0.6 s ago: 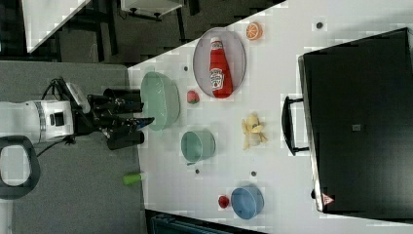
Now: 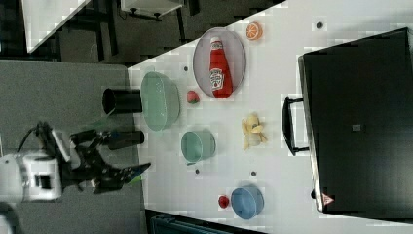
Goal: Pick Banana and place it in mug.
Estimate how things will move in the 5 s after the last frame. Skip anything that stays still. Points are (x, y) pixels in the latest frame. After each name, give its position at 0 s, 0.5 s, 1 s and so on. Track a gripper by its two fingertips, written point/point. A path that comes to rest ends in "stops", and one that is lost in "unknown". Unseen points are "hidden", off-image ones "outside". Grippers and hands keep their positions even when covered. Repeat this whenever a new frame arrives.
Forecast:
peeled yellow toy banana: (254, 131) (254, 131) (253, 131) (251, 132) (244, 131) (227, 125) (203, 127) (168, 140) (157, 147) (173, 147) (188, 147)
black two-finger gripper: (118, 134)/(151, 164) (189, 144)/(209, 157) (244, 151)/(254, 151) (252, 146)/(260, 146) (251, 140)/(259, 141) (232, 135)/(240, 134) (206, 138)/(215, 136) (170, 152)/(180, 151) (155, 158)/(166, 159) (162, 156)/(175, 160) (170, 153)/(184, 162)

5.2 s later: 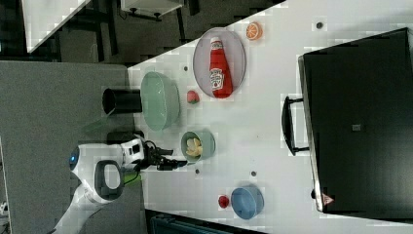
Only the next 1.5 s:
black two-finger gripper: (173, 152)/(187, 162) (167, 133)/(183, 148) (155, 123)/(173, 145) (131, 128)/(157, 159)

